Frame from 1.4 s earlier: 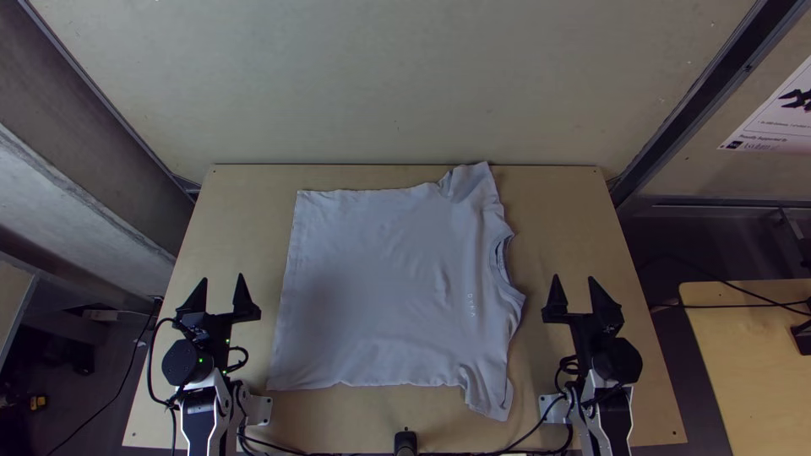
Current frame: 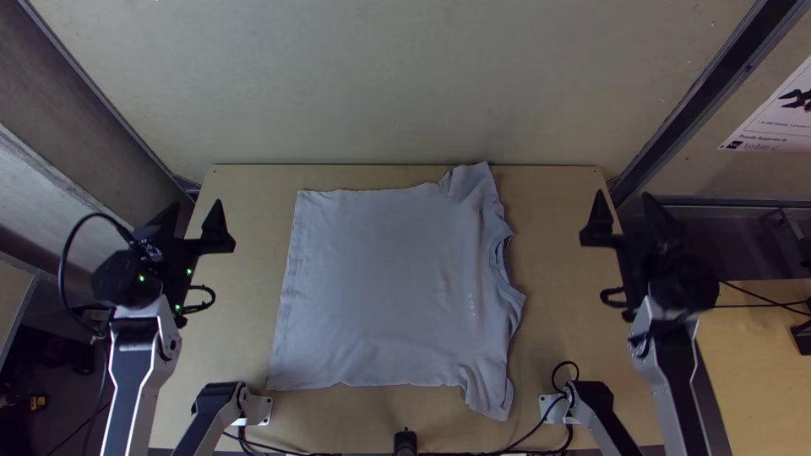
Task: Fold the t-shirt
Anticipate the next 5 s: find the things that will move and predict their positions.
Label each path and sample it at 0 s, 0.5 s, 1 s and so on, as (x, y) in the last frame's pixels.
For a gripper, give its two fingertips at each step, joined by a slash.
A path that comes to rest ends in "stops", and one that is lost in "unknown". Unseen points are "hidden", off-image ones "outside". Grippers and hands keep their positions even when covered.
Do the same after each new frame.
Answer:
robot's left gripper: (182, 200)/(228, 197) (207, 164)/(249, 162) (245, 163)/(280, 155) (271, 182)/(302, 176) (276, 194)/(306, 190) (280, 194)/(310, 193) (281, 187)/(312, 185) (283, 183)/(315, 181) (283, 185)/(315, 184) (283, 186)/(315, 184) (294, 189)/(294, 189)
robot's right gripper: (595, 186)/(644, 189) (587, 131)/(631, 135) (559, 139)/(595, 150) (549, 142)/(581, 155) (546, 147)/(578, 160) (543, 144)/(574, 157) (498, 163)/(526, 173) (486, 166)/(511, 178) (473, 168)/(497, 180) (479, 170)/(503, 183) (497, 164)/(523, 178)

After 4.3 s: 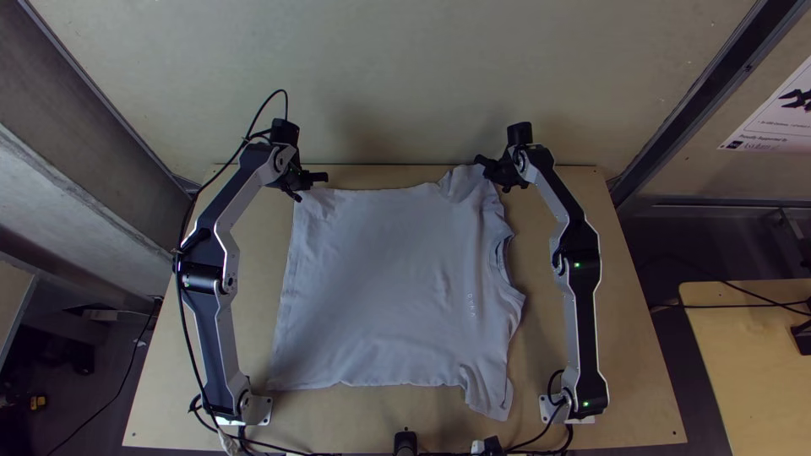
light grey t-shirt: (399, 289) (399, 292) (399, 295) (399, 299) (399, 304) (399, 308) stops
robot's left gripper: (283, 186)/(315, 184) (294, 185)/(299, 185) (282, 192)/(282, 192) (275, 210)/(275, 210) (279, 228)/(279, 228) (287, 244)/(287, 244) (268, 248)/(300, 244) (259, 243)/(292, 240) (253, 295)/(288, 302) (247, 342)/(277, 362) (248, 352)/(277, 375)
robot's right gripper: (475, 169)/(498, 182) (492, 161)/(517, 175) (496, 178)/(524, 190) (498, 204)/(529, 212) (499, 233)/(532, 240) (496, 258)/(528, 265) (506, 255)/(538, 262) (528, 253)/(565, 263) (528, 281)/(568, 289) (521, 299)/(561, 303) (519, 313)/(559, 314)

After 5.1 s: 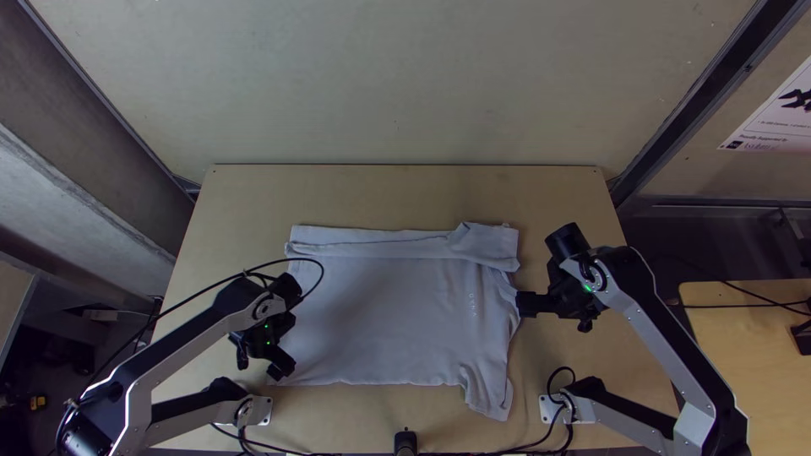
light grey t-shirt: (399, 310) (399, 310) (399, 310) (399, 310) (400, 309) (401, 307) (404, 301) (408, 285) (408, 271) (407, 265) (407, 260)
robot's left gripper: (248, 354)/(277, 377) (253, 362)/(279, 388) (263, 364)/(286, 391) (261, 361)/(286, 386) (250, 355)/(276, 378) (250, 355)/(276, 378) (250, 346)/(278, 366) (260, 314)/(291, 329) (267, 268)/(299, 282) (276, 241)/(306, 255) (284, 231)/(312, 245)
robot's right gripper: (519, 314)/(559, 315) (523, 316)/(562, 315) (518, 346)/(556, 342) (507, 374)/(542, 364) (492, 381)/(525, 369) (483, 386)/(515, 371) (485, 364)/(517, 351) (501, 332)/(536, 323) (503, 300)/(538, 293) (498, 264)/(531, 258) (495, 241)/(526, 236)

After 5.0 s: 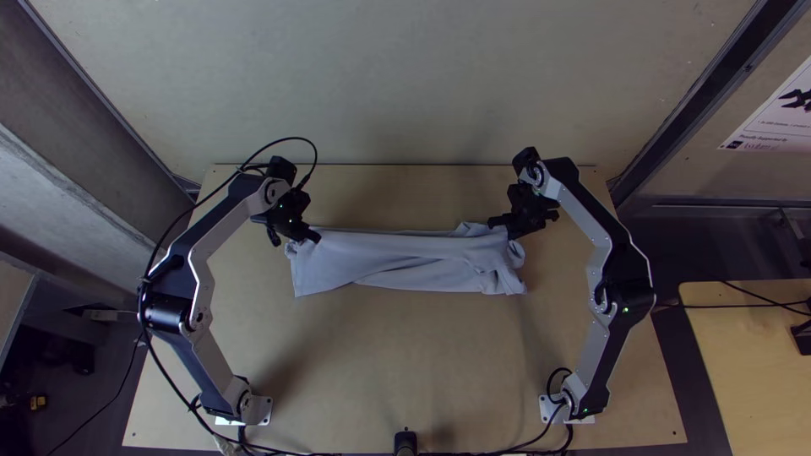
light grey t-shirt: (407, 260) (407, 259) (407, 258) (407, 258) (408, 258) (412, 258) (417, 258) (402, 256) (323, 253) (269, 253) (289, 253)
robot's left gripper: (284, 231)/(312, 245) (289, 220)/(316, 231) (271, 222)/(298, 219) (253, 249)/(273, 239) (264, 260)/(280, 249) (313, 257)/(331, 251) (334, 252)/(360, 251) (319, 249)/(348, 250) (227, 251)/(259, 248) (164, 230)/(202, 239) (218, 214)/(252, 235)
robot's right gripper: (495, 241)/(526, 236) (500, 229)/(531, 226) (524, 198)/(560, 198) (543, 195)/(582, 197) (546, 206)/(585, 209) (539, 218)/(578, 220) (536, 231)/(574, 233) (537, 233)/(575, 235) (535, 230)/(573, 233) (534, 234)/(571, 238) (537, 240)/(574, 245)

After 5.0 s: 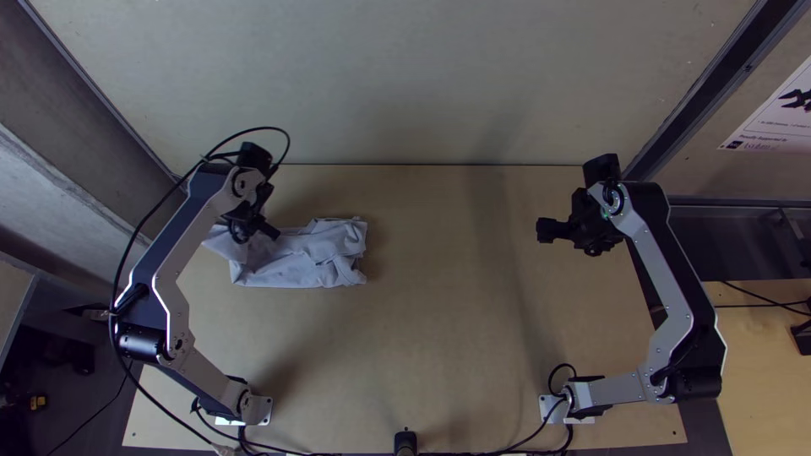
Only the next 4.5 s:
light grey t-shirt: (289, 253) (308, 253) (316, 254) stops
robot's left gripper: (218, 214)/(252, 235) (281, 224)/(312, 246) (366, 231)/(399, 236) (356, 216)/(389, 217) (277, 168)/(315, 171) (175, 130)/(223, 130) (117, 162)/(174, 158) (146, 242)/(199, 237) (164, 264)/(214, 259) (202, 275)/(244, 273)
robot's right gripper: (537, 240)/(574, 245) (548, 243)/(586, 250) (549, 254)/(587, 260) (552, 251)/(590, 256) (561, 187)/(603, 189) (623, 116)/(686, 114) (679, 159)/(753, 160) (657, 248)/(727, 249) (611, 268)/(671, 268) (549, 274)/(592, 269)

